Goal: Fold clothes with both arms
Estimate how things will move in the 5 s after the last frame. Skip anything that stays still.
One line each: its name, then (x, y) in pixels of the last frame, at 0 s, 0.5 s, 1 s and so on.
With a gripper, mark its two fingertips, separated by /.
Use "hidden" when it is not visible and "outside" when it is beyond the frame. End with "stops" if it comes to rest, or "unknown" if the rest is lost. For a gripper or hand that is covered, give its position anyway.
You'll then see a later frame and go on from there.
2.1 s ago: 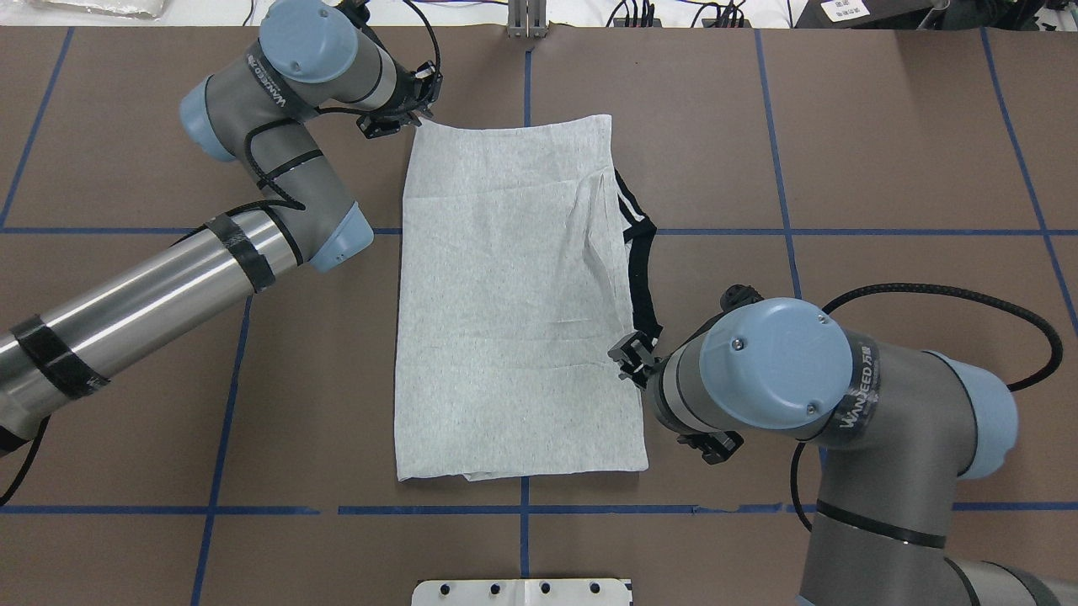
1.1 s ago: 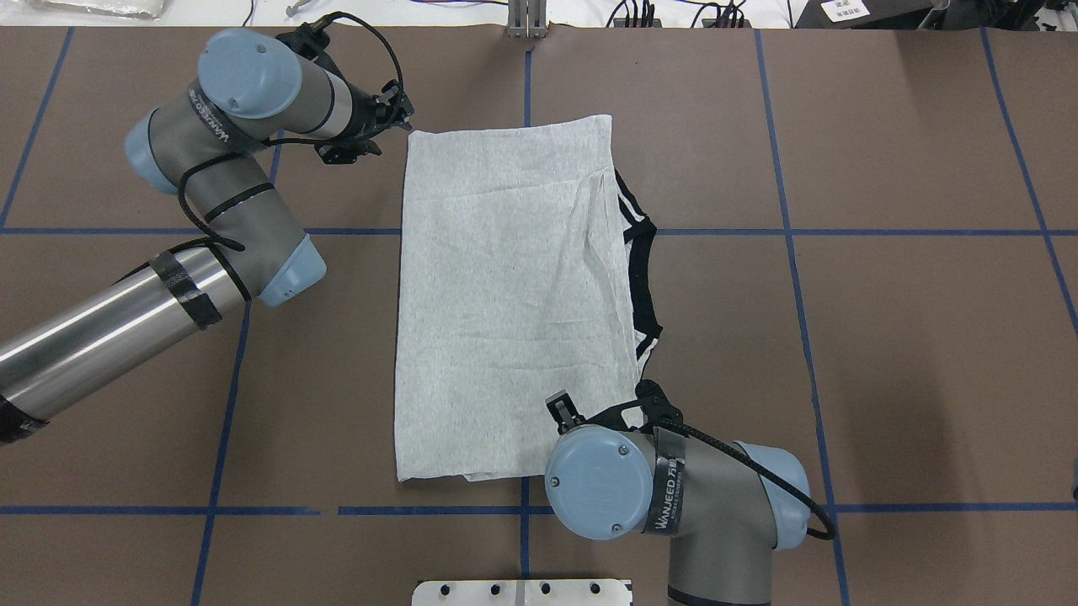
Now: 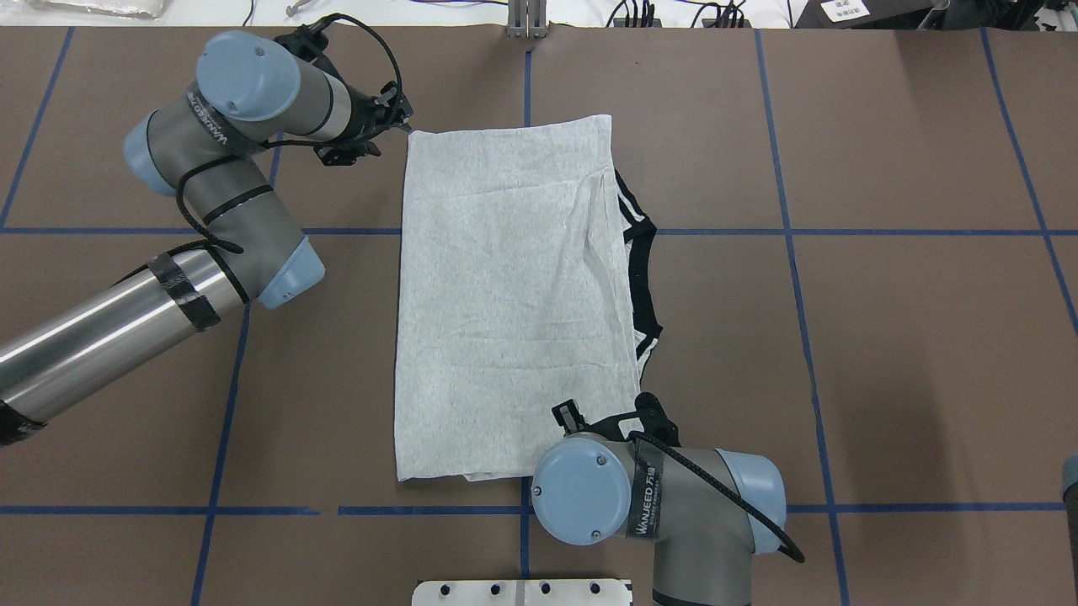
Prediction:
grey shirt with black stripes: (520, 301) (522, 300) (522, 299) (523, 298) (524, 298) (524, 298) (524, 298) (524, 298) (527, 319) (534, 373) (537, 395)
robot's left gripper: (378, 150)/(406, 128) (375, 153)/(403, 130) (373, 156)/(401, 133) (376, 241)/(402, 213) (405, 386)/(431, 356) (409, 454)/(434, 425) (405, 475)/(430, 447) (414, 474)/(427, 460) (430, 476)/(431, 474) (439, 506)/(440, 505) (425, 532)/(427, 530)
robot's right gripper: (578, 425)/(605, 482) (590, 442)/(595, 452) (596, 434)/(598, 438) (600, 432)/(601, 436) (602, 434)/(604, 438) (602, 436)/(604, 439) (602, 436)/(603, 440) (601, 437)/(602, 441) (605, 445)/(607, 449) (616, 510)/(618, 515) (649, 522)/(652, 527)

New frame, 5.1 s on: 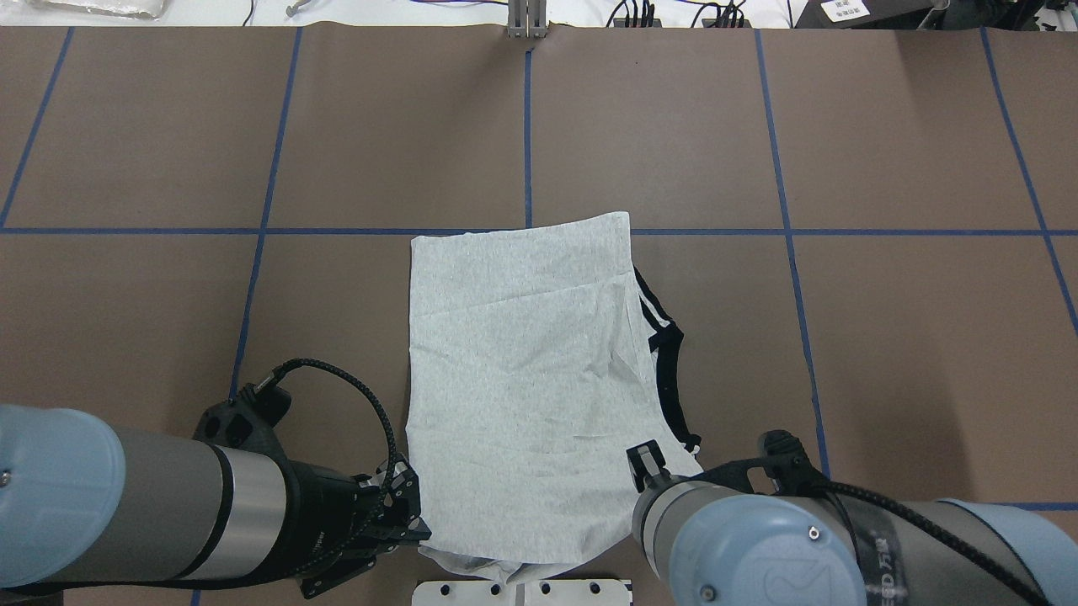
grey shirt with black stripes: (537, 399) (539, 354) (537, 328) (530, 308) (527, 300) stops
robot's left gripper: (422, 528)/(424, 526) (429, 421)/(431, 420) (428, 299)/(430, 298) (418, 224)/(419, 223) (379, 185)/(402, 164) (338, 161)/(386, 127) (236, 148)/(295, 142) (14, 110)/(77, 128) outside outside outside
robot's right gripper: (651, 498)/(653, 504) (631, 377)/(633, 382) (602, 293)/(604, 296) (583, 248)/(585, 252) (594, 148)/(620, 173) (657, 112)/(707, 147) (794, 109)/(853, 130) (980, 122)/(1043, 131) outside outside outside

